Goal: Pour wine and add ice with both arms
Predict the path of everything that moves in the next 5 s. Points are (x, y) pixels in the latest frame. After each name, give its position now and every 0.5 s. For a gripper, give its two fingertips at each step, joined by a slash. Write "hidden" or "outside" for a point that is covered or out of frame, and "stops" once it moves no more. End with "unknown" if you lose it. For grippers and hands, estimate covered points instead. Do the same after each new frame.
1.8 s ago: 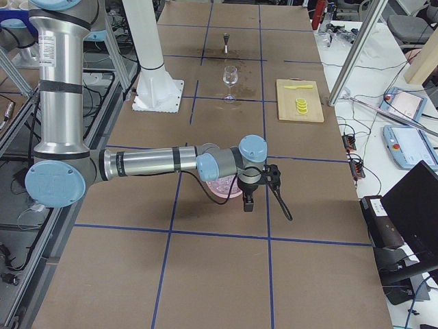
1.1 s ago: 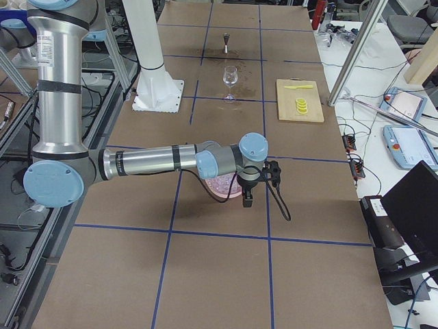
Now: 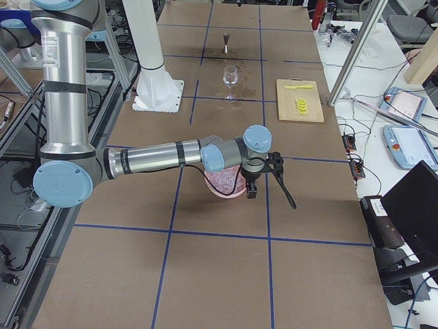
robot's left gripper: (244, 2)/(238, 5) (244, 15)/(239, 18) (246, 18)/(241, 22) (240, 25)/(238, 30) (233, 24)/(232, 31) (229, 26)/(228, 32) (227, 29)/(225, 35) (227, 32)/(225, 39) (227, 36)/(226, 43) stops

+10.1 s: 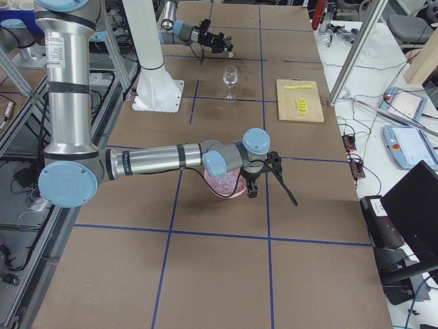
steel jigger: (229, 47) (230, 50) (232, 52) (233, 55) (234, 56) (236, 57) (237, 56) (238, 53) (238, 45) (238, 36) (238, 26)
robot's left gripper: (232, 46)/(231, 49) (233, 51)/(232, 54) (236, 55)/(235, 58) (237, 58)/(236, 62) (239, 57)/(238, 61) (240, 56)/(239, 60) (242, 54)/(241, 57) (242, 52)/(241, 55) (243, 46)/(242, 49) (244, 32)/(244, 36) (241, 23)/(240, 27)
robot's right gripper: (245, 174)/(250, 194) (245, 174)/(250, 193) (245, 174)/(250, 193) (245, 174)/(250, 194) (246, 173)/(251, 193) (246, 172)/(251, 192) (246, 172)/(251, 192) (246, 174)/(251, 194) (247, 176)/(251, 196) (251, 168)/(255, 187) (253, 156)/(256, 175)

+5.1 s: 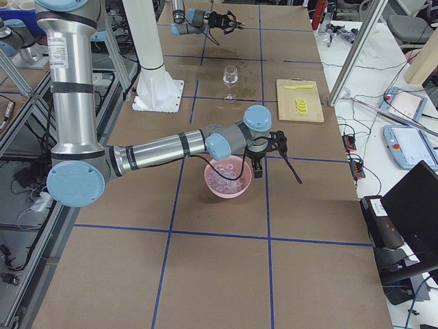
steel jigger: (237, 25) (237, 25) (235, 25) (232, 26) (228, 32) (225, 35) (225, 36) (223, 37) (222, 38) stops
robot's left gripper: (241, 23)/(240, 26) (239, 23)/(238, 26) (238, 23)/(237, 26) (235, 25)/(234, 28) (229, 31)/(228, 33) (227, 34)/(226, 36) (226, 35)/(225, 37) (225, 36)/(224, 38) (223, 38)/(222, 39) stops

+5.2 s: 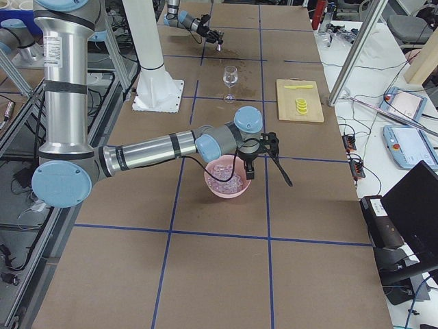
robot's left gripper: (221, 41)/(220, 42) (221, 41)/(219, 43) (221, 38)/(215, 44) (218, 39)/(212, 45) (215, 35)/(207, 39) (215, 29)/(207, 34) (229, 26)/(222, 33) (251, 22)/(245, 31) (265, 14)/(260, 22) (254, 18)/(253, 20) (250, 17)/(248, 20)
robot's right gripper: (246, 156)/(249, 176) (246, 156)/(249, 176) (246, 156)/(249, 176) (245, 156)/(249, 176) (244, 156)/(247, 176) (243, 156)/(246, 176) (242, 157)/(245, 177) (242, 157)/(245, 177) (242, 157)/(245, 177) (234, 160)/(237, 179) (229, 163)/(230, 182)

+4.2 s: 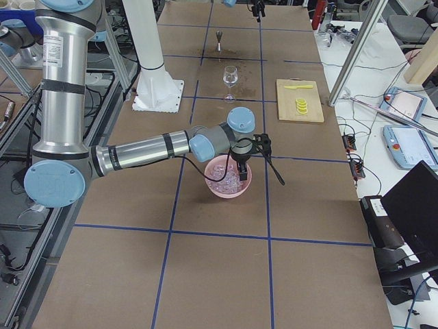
clear ice cube: (227, 185) (227, 185) (227, 185) (227, 185) (226, 185) (226, 181) (226, 174) (235, 145) (246, 112) (241, 90) (232, 69)
robot's left gripper: (262, 15)/(258, 21) (251, 17)/(250, 19) (252, 14)/(248, 18) (254, 9)/(249, 14) (251, 7)/(247, 12) (251, 6)/(246, 11) (251, 5)/(246, 11) (250, 5)/(246, 10) outside/(245, 4) outside outside
robot's right gripper: (239, 158)/(242, 177) (231, 161)/(234, 180) (228, 166)/(228, 183) (226, 170)/(225, 188) (229, 169)/(228, 185) (228, 174)/(228, 182) (227, 170)/(226, 175) (242, 140)/(242, 145) (251, 107)/(250, 112) (244, 80)/(243, 85) (234, 65)/(233, 69)

